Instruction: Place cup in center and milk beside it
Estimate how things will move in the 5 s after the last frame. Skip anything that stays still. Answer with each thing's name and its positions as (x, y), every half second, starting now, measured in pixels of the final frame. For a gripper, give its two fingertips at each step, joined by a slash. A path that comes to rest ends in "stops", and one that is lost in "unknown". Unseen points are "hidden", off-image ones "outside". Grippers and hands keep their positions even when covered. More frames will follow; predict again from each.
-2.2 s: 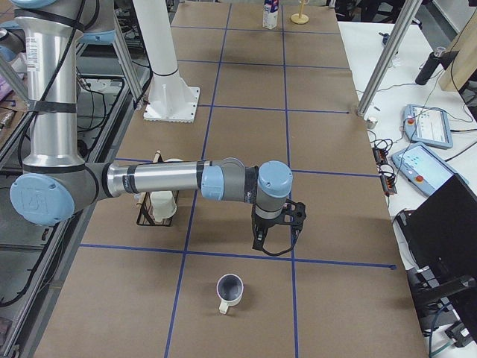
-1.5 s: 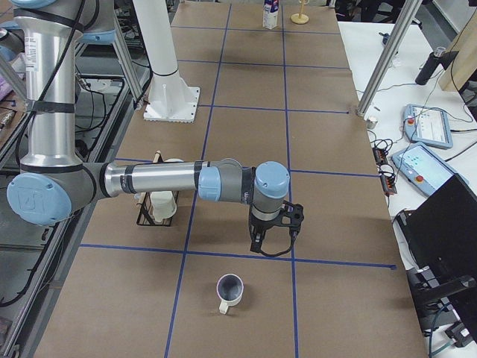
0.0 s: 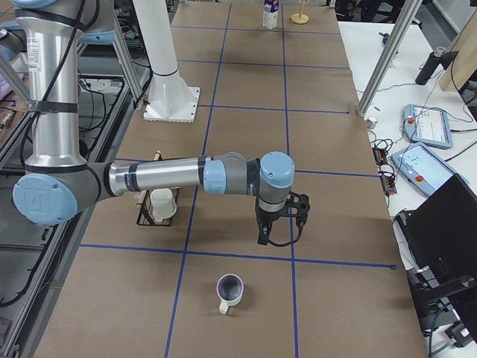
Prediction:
white mug with dark interior: (230, 292) (230, 292) (230, 292) (230, 292) (230, 292) (230, 292) (230, 292) (234, 288) (240, 283) (254, 271) (297, 229)
right gripper: (262, 244)/(264, 238) (263, 246)/(265, 240) (261, 255)/(263, 249) (256, 278)/(257, 270) (251, 302)/(250, 292) (247, 318)/(245, 308) (244, 322)/(242, 312) (247, 319)/(245, 308) (252, 311)/(250, 301) (267, 296)/(264, 287) (312, 248)/(306, 238)

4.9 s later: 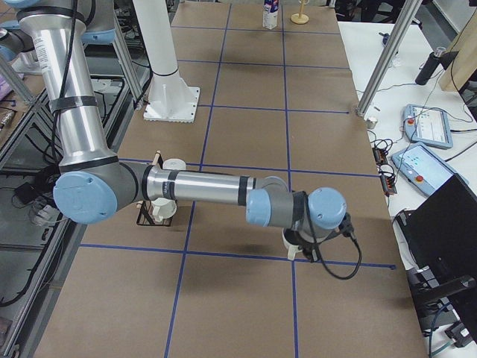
white mug with dark interior: (295, 240) (307, 146) (298, 123) (287, 108) stops
right gripper: (311, 261)/(306, 251) (318, 152)/(312, 146) (306, 126)/(302, 120) (293, 109)/(290, 103) (290, 105)/(288, 100) (293, 106)/(292, 101) (304, 109)/(308, 105) (314, 132)/(319, 129) (314, 153)/(319, 149) (312, 168)/(317, 165) (311, 169)/(316, 166)

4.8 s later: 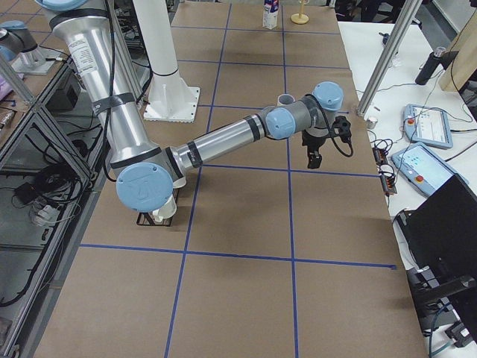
blue and white milk carton: (271, 13) (271, 13) (271, 13) (271, 13) (272, 13) (273, 14) (280, 17) (287, 20) (286, 39) (281, 66) (282, 73)
right gripper: (312, 169)/(317, 166) (310, 169)/(316, 166) (310, 169)/(315, 166) (310, 169)/(315, 166) (310, 168)/(315, 165) (310, 167)/(315, 164) (309, 168)/(314, 165) (308, 170)/(313, 167) (305, 172)/(310, 169) (300, 176)/(305, 173) (299, 177)/(304, 174)
left gripper: outside outside outside outside outside outside outside (292, 5)/(294, 2) (289, 24)/(291, 21) (285, 51)/(286, 47) (286, 59)/(287, 55)

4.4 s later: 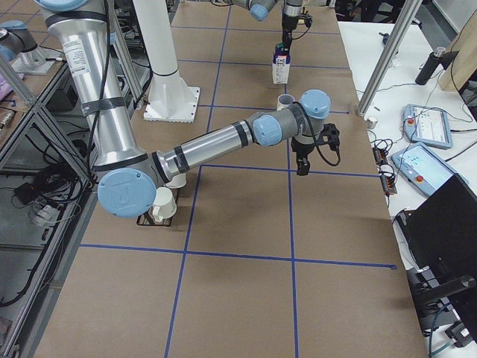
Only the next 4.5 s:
blue and white milk carton: (281, 64) (282, 72) (283, 79) (284, 87) stops
right gripper: (300, 175)/(306, 172) (299, 177)/(305, 174) (298, 178)/(304, 175) (297, 179)/(303, 176) (300, 184)/(305, 181) (305, 199)/(308, 196) (293, 219)/(296, 214) (278, 237)/(281, 232) (275, 244)/(278, 238) (272, 250)/(275, 244)
left gripper: (285, 49)/(286, 46) (285, 57)/(287, 53) (286, 65)/(288, 61) (287, 72)/(288, 68) (288, 50)/(288, 47) (283, 20)/(284, 17) outside outside outside outside

